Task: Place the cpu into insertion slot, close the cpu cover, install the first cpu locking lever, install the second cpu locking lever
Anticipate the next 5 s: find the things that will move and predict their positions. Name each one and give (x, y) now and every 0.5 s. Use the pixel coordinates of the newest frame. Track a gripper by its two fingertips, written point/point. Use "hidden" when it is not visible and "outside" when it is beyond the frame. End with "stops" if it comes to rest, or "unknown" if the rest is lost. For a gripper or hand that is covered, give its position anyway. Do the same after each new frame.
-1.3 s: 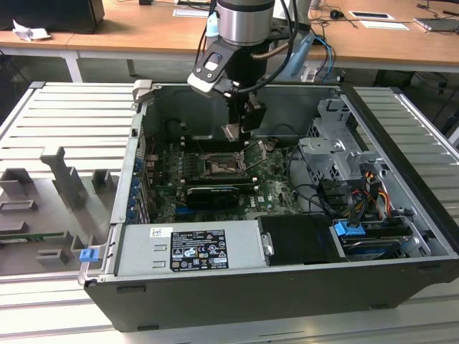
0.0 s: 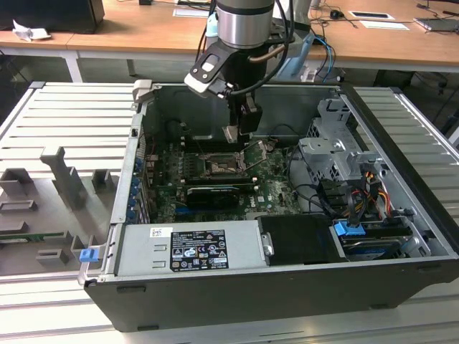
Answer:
silver square CPU: (233, 133) (233, 134) (234, 135) (234, 136) (234, 137) (234, 138) (234, 139) (232, 141) (230, 143) (227, 146) (225, 148)
gripper: (242, 144)/(236, 129) (242, 145)/(236, 130) (242, 145)/(236, 130) (241, 147)/(237, 131) (241, 148)/(237, 133) (240, 150)/(237, 134) (240, 151)/(237, 135) (240, 152)/(236, 136) (239, 153)/(235, 138) (231, 157)/(228, 142) (230, 159)/(227, 144)

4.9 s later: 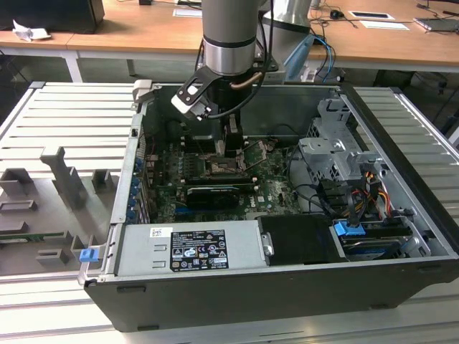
silver square CPU: (225, 148) (225, 149) (224, 151) (223, 152) (223, 154) (223, 154) (223, 155) (222, 156) (222, 157) stops
gripper: (230, 159)/(227, 144) (230, 160)/(227, 144) (228, 161)/(226, 146) (228, 163)/(225, 148) (226, 165)/(224, 150) (226, 166)/(223, 151) (226, 166)/(223, 151) (225, 167)/(223, 152) stops

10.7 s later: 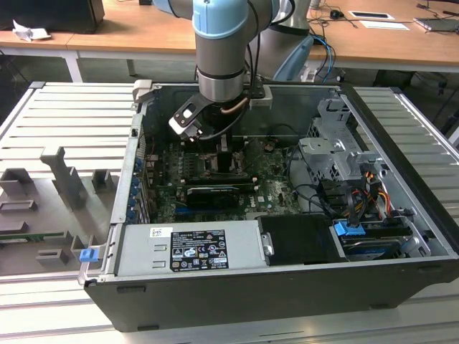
gripper: (224, 174)/(222, 157) (224, 172)/(222, 155) (224, 169)/(223, 159) (223, 164)/(223, 163) (223, 163)/(223, 163) (223, 163)/(223, 163) (226, 163)/(226, 163) (228, 163)/(228, 163) (228, 158)/(228, 158) (229, 156)/(229, 156) (229, 155)/(229, 154)

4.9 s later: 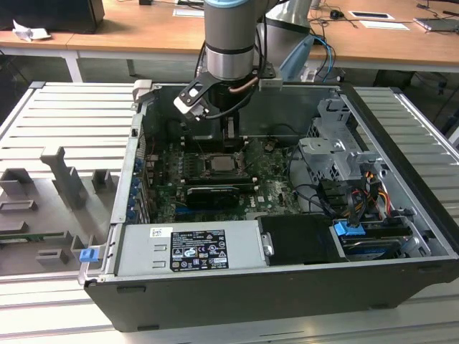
gripper: (229, 155)/(229, 155) (229, 153)/(229, 152) (229, 150)/(229, 150) (229, 149)/(229, 149) (229, 148)/(229, 148) (230, 146)/(230, 146) (230, 145)/(230, 145) (231, 144)/(231, 144) (233, 144)/(233, 144) (234, 142)/(234, 142) (234, 139)/(234, 139)

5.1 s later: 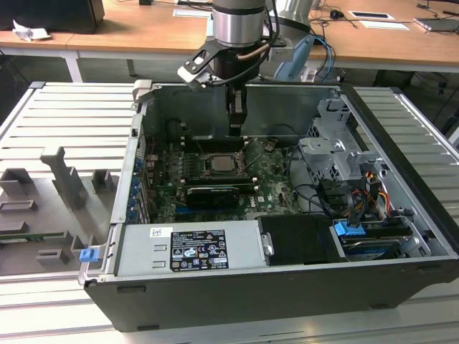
gripper: (234, 138)/(234, 138) (235, 136)/(235, 135) (237, 133)/(237, 133) (239, 131)/(239, 131) (245, 129)/(245, 129) (247, 131)/(247, 130) (247, 134)/(247, 134) (252, 134)/(252, 134) (255, 134)/(255, 134) (262, 136)/(262, 135) (262, 138)/(262, 138)

